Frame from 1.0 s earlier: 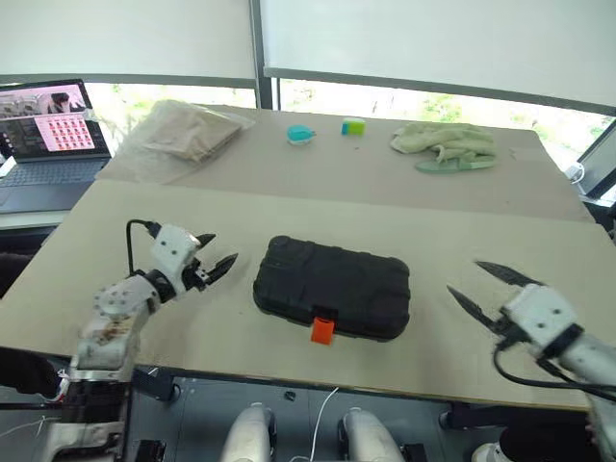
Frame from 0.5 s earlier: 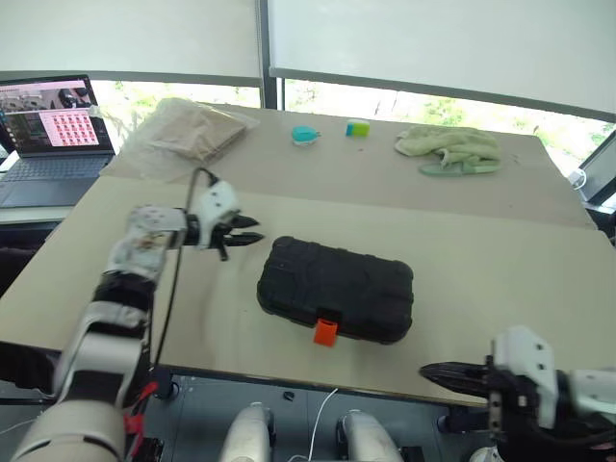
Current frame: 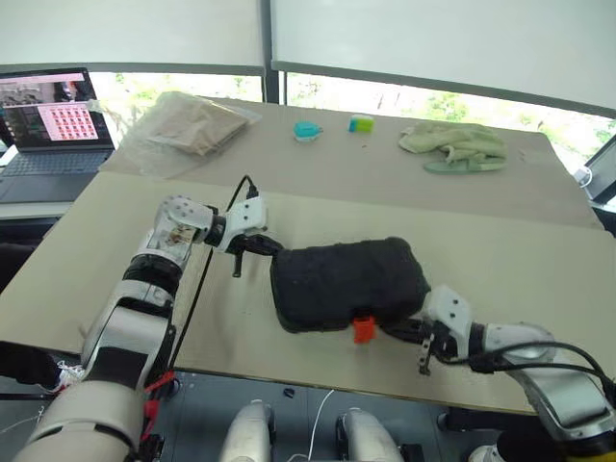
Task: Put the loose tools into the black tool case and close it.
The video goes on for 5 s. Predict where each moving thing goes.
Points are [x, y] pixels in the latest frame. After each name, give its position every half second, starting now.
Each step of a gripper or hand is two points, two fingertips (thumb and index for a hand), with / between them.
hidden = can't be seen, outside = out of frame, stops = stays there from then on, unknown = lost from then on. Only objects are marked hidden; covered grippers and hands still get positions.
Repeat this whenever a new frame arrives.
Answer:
black tool case with orange latch: [347, 286] [349, 281] [350, 281] [348, 280] [345, 278] [342, 277] stops
left gripper: [284, 248]/[285, 252] [328, 244]/[329, 248] [340, 270]/[340, 276] [341, 271]/[341, 277] stops
right gripper: [380, 324]/[380, 328] [409, 334]/[409, 337] [382, 328]/[381, 331] [377, 326]/[377, 329] [377, 329]/[377, 332] [373, 325]/[371, 328] [364, 308]/[362, 311] [364, 307]/[362, 310] [372, 320]/[369, 325] [380, 304]/[365, 317] [381, 291]/[359, 308]
human hand: outside [584, 429]/[589, 442] outside outside outside outside [596, 436]/[610, 451] [602, 445]/[612, 457] outside outside [593, 438]/[608, 454]

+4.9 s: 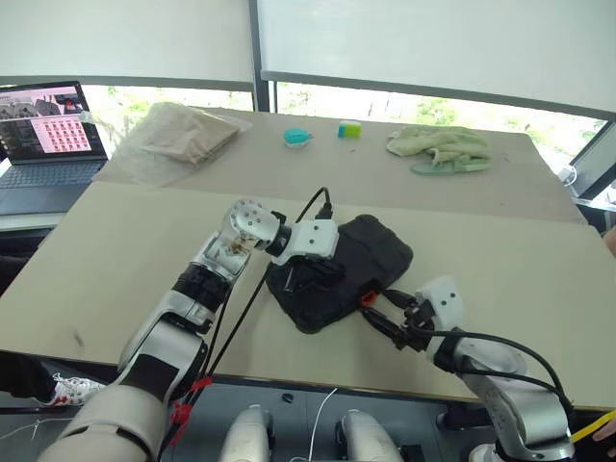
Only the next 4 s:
left gripper: [346, 269]/[345, 275] [346, 269]/[345, 275] [346, 268]/[345, 274] [346, 268]/[346, 273] [347, 268]/[346, 274] [347, 268]/[346, 274] [351, 270]/[350, 276] [351, 271]/[350, 277] [333, 259]/[332, 269]
right gripper: [381, 291]/[359, 308] [380, 294]/[360, 308] [379, 297]/[362, 309] [378, 299]/[363, 309] [383, 320]/[375, 327] [367, 313]/[363, 317] [358, 302]/[355, 305] [359, 301]/[357, 304] [383, 291]/[377, 297]

